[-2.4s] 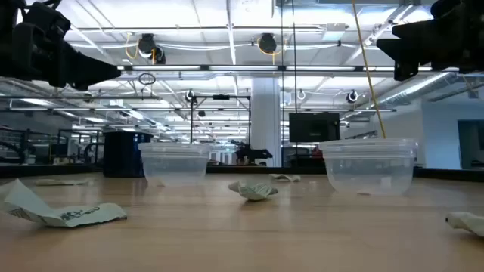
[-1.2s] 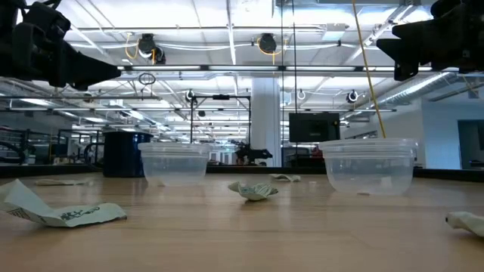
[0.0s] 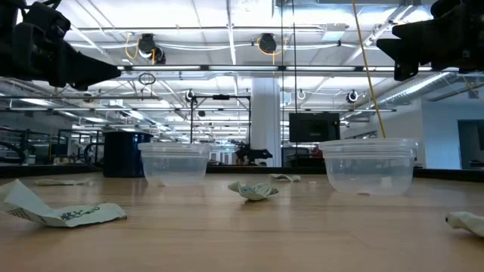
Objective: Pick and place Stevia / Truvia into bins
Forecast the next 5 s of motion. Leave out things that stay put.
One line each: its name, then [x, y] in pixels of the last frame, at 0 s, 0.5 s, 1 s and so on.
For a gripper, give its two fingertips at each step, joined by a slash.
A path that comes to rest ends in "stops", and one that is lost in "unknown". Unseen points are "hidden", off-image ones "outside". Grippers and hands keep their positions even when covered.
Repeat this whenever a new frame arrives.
green and white sweetener packet: [64, 182] [64, 182] [64, 182] [64, 182] [64, 182] [64, 182] [64, 182] [65, 182] [70, 180] [101, 156] [152, 133]
robot's left gripper: [120, 72]/[116, 70] [120, 72]/[116, 70] [120, 72]/[117, 68] [121, 66]/[118, 58] [110, 106]/[108, 97] [112, 112]/[110, 109] [84, 164]/[84, 162] [77, 185]/[77, 185] [77, 187]/[77, 187] [122, 139]/[122, 139] [177, 120]/[177, 120]
robot's right gripper: [395, 41]/[381, 50] [395, 41]/[381, 50] [395, 41]/[381, 50] [395, 41]/[381, 50] [395, 42]/[381, 51] [395, 42]/[381, 51] [395, 37]/[381, 47] [394, 34]/[381, 44] [378, 52]/[372, 60] [378, 54]/[372, 61] [378, 50]/[372, 57]

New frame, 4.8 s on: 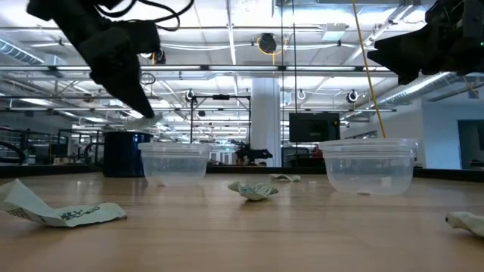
green and white sweetener packet: [143, 122] [166, 149] [174, 177] stops
green and white sweetener packet: [285, 178] [285, 178] [285, 178] [285, 178] [285, 178] [285, 178] [285, 178] [285, 178] [289, 177] [299, 140] [331, 125]
robot's left gripper: [155, 116]/[155, 116] [179, 152]/[179, 151] [182, 172]/[182, 172] [186, 161]/[183, 162] [205, 93]/[205, 93] [219, 73]/[220, 73] [218, 73]/[220, 73] stops
robot's right gripper: [378, 52]/[372, 59] [378, 47]/[372, 54] [378, 48]/[372, 55] [374, 58]/[368, 64] [341, 79]/[339, 80] [286, 75]/[289, 76] [289, 147]/[293, 147] [300, 169]/[303, 167] [308, 171]/[310, 170] [304, 142]/[304, 142] [361, 107]/[361, 107]

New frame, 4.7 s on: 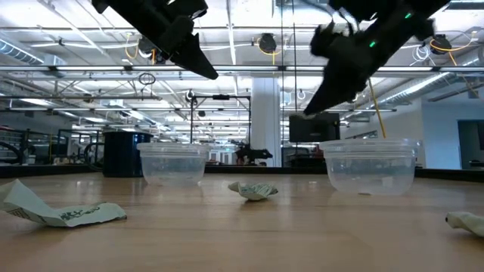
green and white sweetener packet: [305, 116] [349, 131] [368, 148] [373, 167] [376, 182] stops
clear plastic bin: [371, 165] [371, 165] [374, 165] [379, 165] [383, 165] stops
robot's left gripper: [216, 76]/[218, 76] [216, 76]/[218, 76] [217, 76]/[219, 75] [217, 74]/[217, 70] [117, 110]/[112, 102] outside outside outside outside outside [133, 99]/[133, 99]
robot's right gripper: [312, 108]/[312, 108] [372, 108]/[372, 108] [380, 155]/[380, 155] [373, 154]/[370, 155] [346, 81]/[343, 86] [332, 67]/[329, 70] [330, 66]/[326, 68] [323, 61]/[320, 63] [322, 61]/[319, 62] [314, 81]/[311, 81] [313, 83]/[311, 83]

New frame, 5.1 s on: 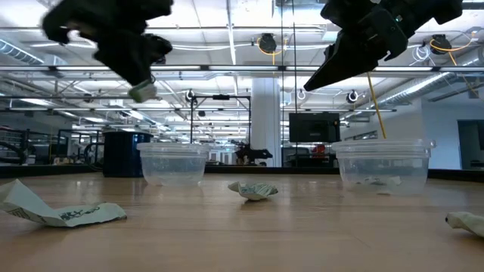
green and white sweetener packet: [143, 92] [171, 136] [177, 162] [182, 174] stops
green and white sweetener packet: [376, 182] [376, 182] [376, 182] [376, 182] [376, 182] [376, 182] [376, 182] [376, 181] [368, 141] [370, 122] [374, 110]
robot's left gripper: [153, 95]/[152, 95] [184, 135]/[183, 135] [180, 169]/[179, 169] [184, 166]/[179, 167] [204, 132]/[200, 132] [218, 112]/[216, 111] stops
robot's right gripper: [313, 82]/[311, 83] [314, 83]/[311, 83] [314, 83]/[311, 83] [315, 86]/[313, 86] [345, 121]/[345, 117] [389, 150]/[388, 148] [387, 167]/[386, 165] [389, 174]/[389, 174] [372, 141]/[372, 141] [350, 82]/[350, 82] [374, 109]/[374, 109]

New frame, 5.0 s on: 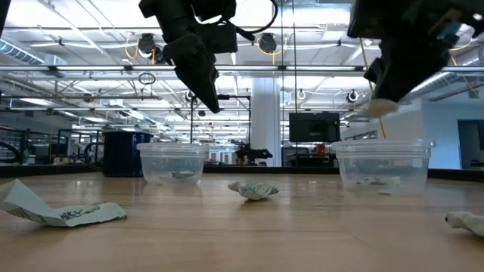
green and white sweetener packet: [374, 110] [375, 131] [376, 153] [377, 175] stops
green and white sweetener packet: hidden hidden hidden hidden hidden hidden hidden hidden [446, 109] [402, 113] [377, 141]
robot's left gripper: [218, 112]/[216, 111] [217, 111]/[214, 110] [217, 110]/[214, 109] [215, 105]/[211, 104] [216, 103]/[212, 102] [226, 98]/[222, 96] [226, 98]/[222, 96] [227, 97]/[223, 96] [228, 98]/[224, 98] [227, 101]/[223, 100] [224, 102]/[221, 102]
robot's right gripper: [374, 109]/[374, 109] [380, 146]/[380, 146] [377, 145]/[375, 144] [433, 70]/[426, 80] outside outside outside outside outside [387, 103]/[387, 103] [379, 134]/[379, 134]

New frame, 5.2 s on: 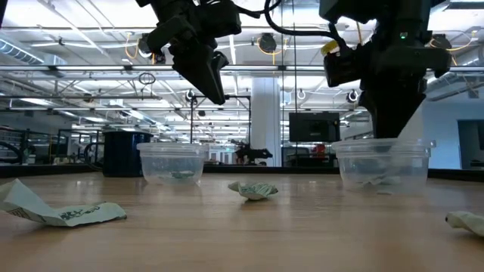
green and white sweetener packet: [380, 158] [380, 163] [380, 168] stops
robot's left gripper: [223, 103]/[219, 103] [223, 103]/[219, 103] [219, 100]/[214, 97] [213, 86]/[203, 80] [263, 116]/[255, 112] [266, 150]/[260, 148] [266, 154]/[257, 153] [283, 143]/[268, 143] [273, 180]/[260, 186] [263, 187]/[251, 193] [256, 166]/[255, 166]
robot's right gripper: [384, 146]/[384, 146] [386, 146]/[383, 146] [378, 127]/[374, 129] [359, 108]/[356, 111] [356, 106]/[354, 110] [355, 106]/[353, 110] [354, 105]/[352, 109] [350, 102]/[348, 107] stops

